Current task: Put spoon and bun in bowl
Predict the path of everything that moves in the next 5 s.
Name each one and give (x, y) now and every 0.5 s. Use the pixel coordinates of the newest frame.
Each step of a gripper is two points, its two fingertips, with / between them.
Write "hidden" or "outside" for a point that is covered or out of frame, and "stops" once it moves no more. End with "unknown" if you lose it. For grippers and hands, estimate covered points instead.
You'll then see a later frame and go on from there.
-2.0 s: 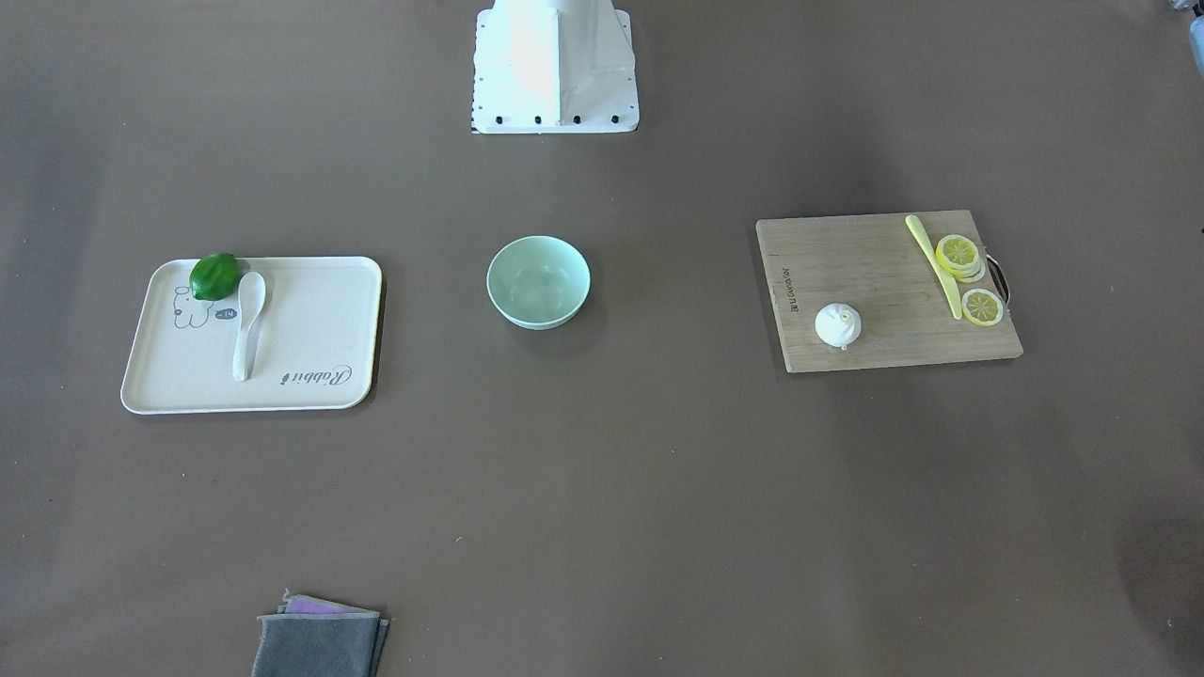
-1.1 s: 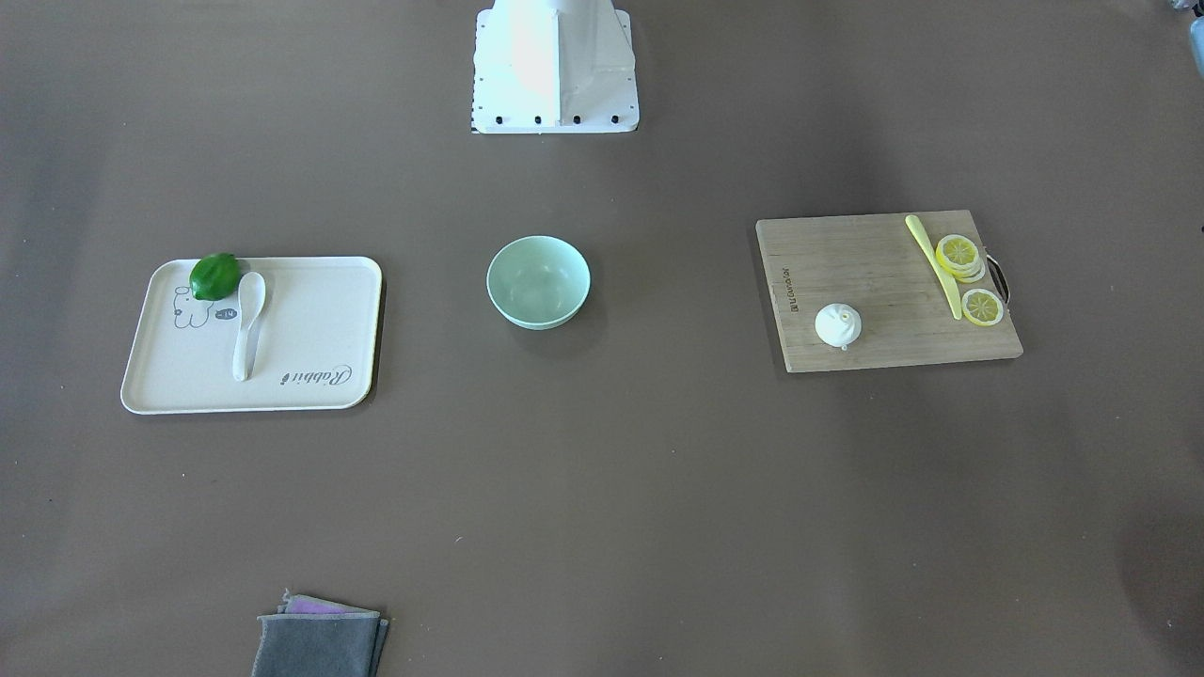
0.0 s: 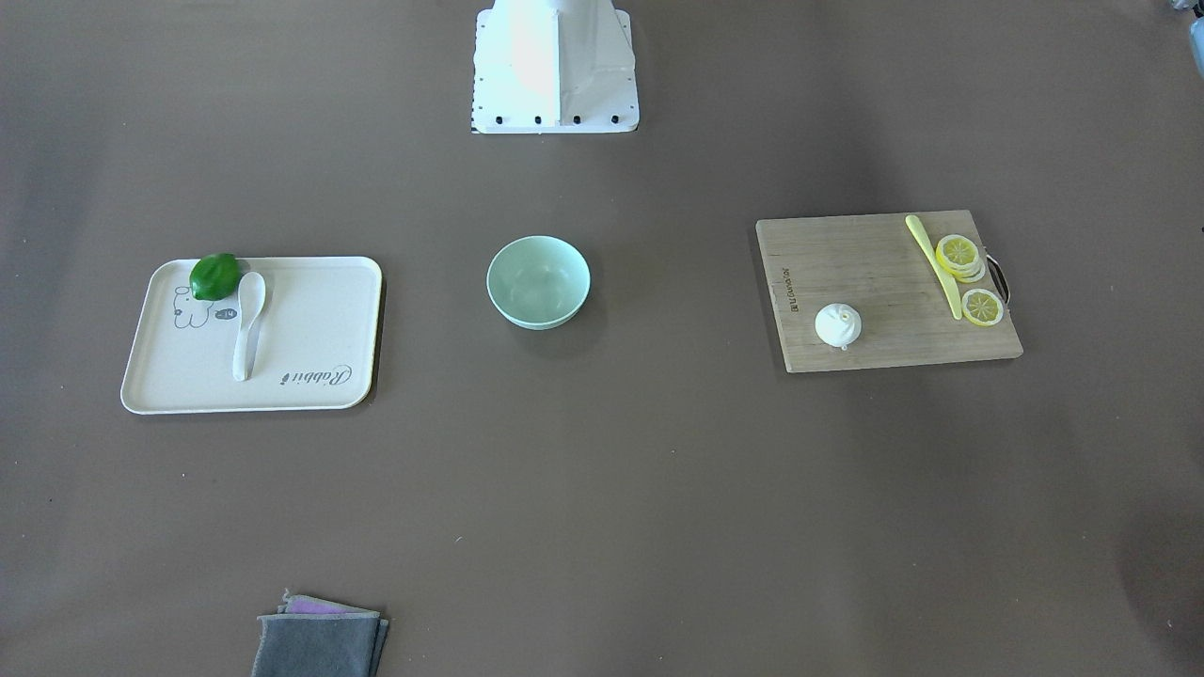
white bun: (837, 325) (837, 325) (837, 325) (837, 325) (837, 325) (837, 325) (837, 325) (837, 325) (826, 325) (810, 325) (725, 310)
robot's left gripper: outside outside outside (1137, 286)/(1071, 274) (981, 304)/(914, 295) (888, 313)/(824, 304) (865, 317)/(802, 309) (868, 322)/(806, 314) (846, 324)/(814, 319) (818, 320)/(804, 317) (731, 320)/(720, 318)
robot's right gripper: outside outside outside outside outside outside outside outside outside outside (66, 326)/outside

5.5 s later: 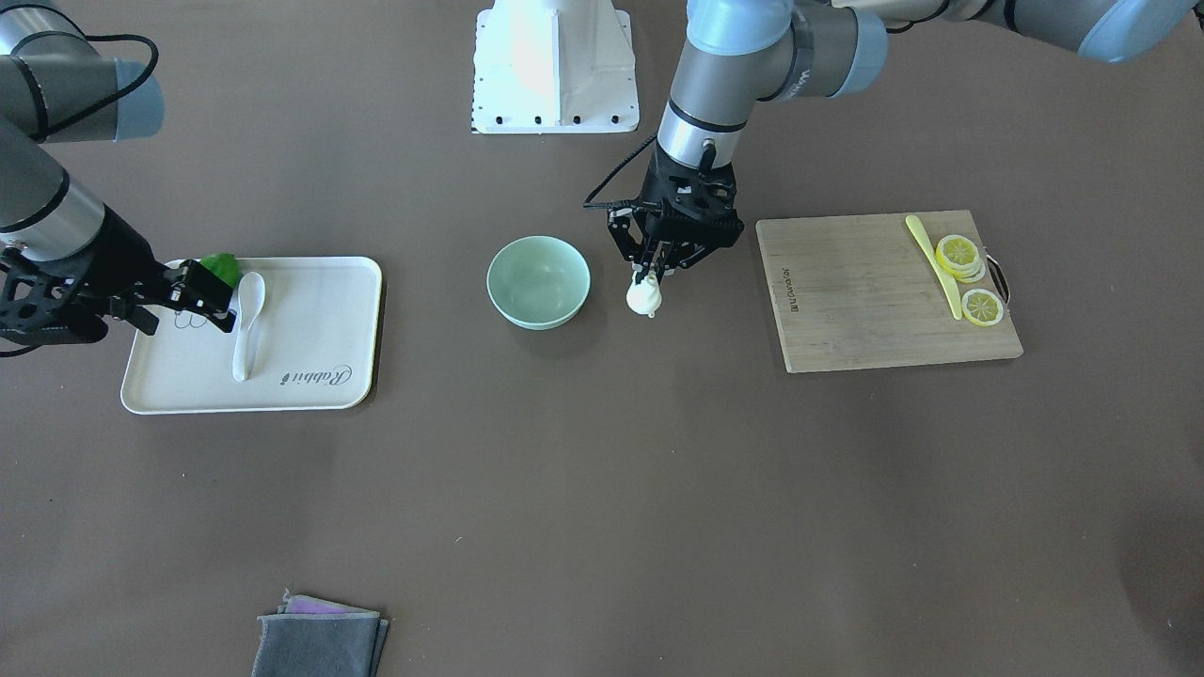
white bun: (643, 295) (611, 284) (566, 276) (559, 283) (553, 289) stops
white spoon: (248, 322) (248, 322) (248, 322) (248, 322) (248, 322) (248, 322) (248, 322) (248, 322) (255, 316) (265, 308) (290, 302)
robot's left gripper: (653, 289)/(643, 287) (606, 270)/(596, 268) (566, 265)/(557, 264) (549, 265)/(538, 263) (553, 270)/(519, 266) (573, 276)/(507, 267) (583, 287)/(515, 279) (587, 290)/(519, 283) (589, 292)/(521, 285) (594, 298)/(526, 291) (678, 333)/(607, 319)
robot's right gripper: (223, 327)/(152, 329) (273, 324)/(205, 326) (277, 328)/(210, 329) (273, 334)/(206, 333) (267, 356)/(200, 353) (275, 359)/(209, 357) (278, 354)/(218, 352) (273, 349)/(219, 347) (266, 348)/(232, 347) (264, 342)/(252, 342) (305, 333)/(292, 333)

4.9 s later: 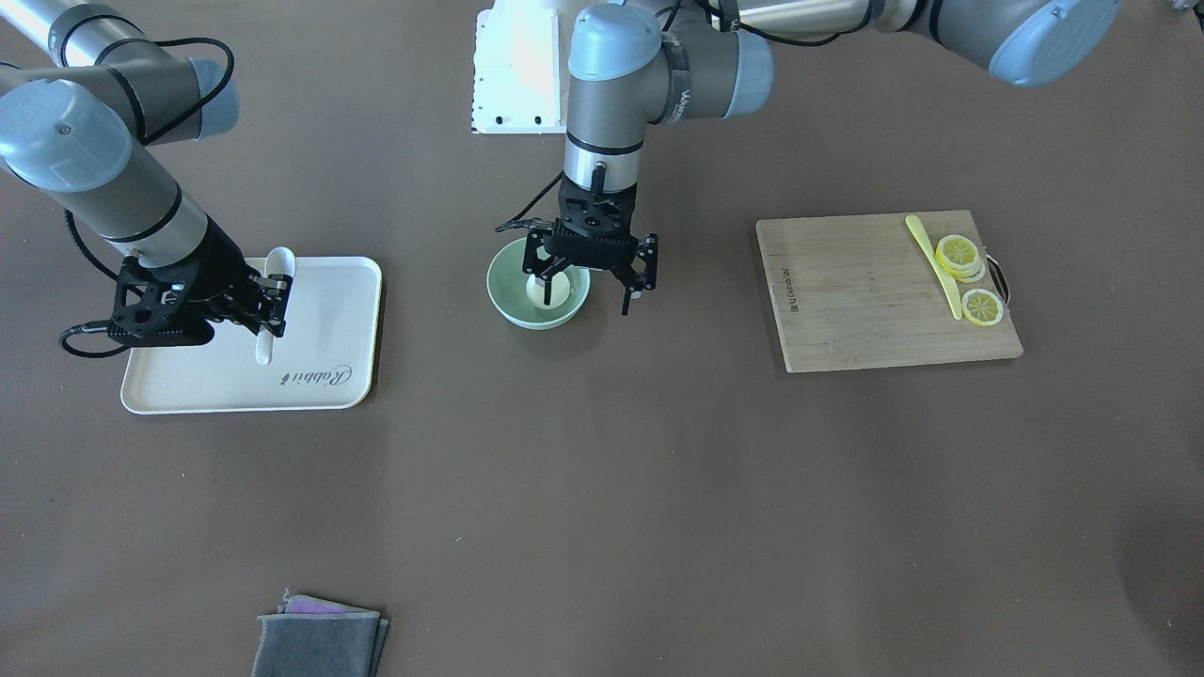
white spoon: (273, 301) (373, 303) (460, 296) (510, 297) (519, 307) stops
robot's left gripper: (651, 323)/(580, 311) (872, 390)/(792, 368) (1054, 425)/(960, 401) (1099, 432)/(1000, 409) (1108, 432)/(1010, 409) (1172, 423)/(1072, 405) outside outside outside outside outside
robot's right gripper: (294, 331)/(280, 332) (405, 339)/(392, 339) (508, 311)/(495, 312) (537, 295)/(515, 297) (504, 314)/(432, 321) (247, 353)/(163, 363) outside outside outside outside outside

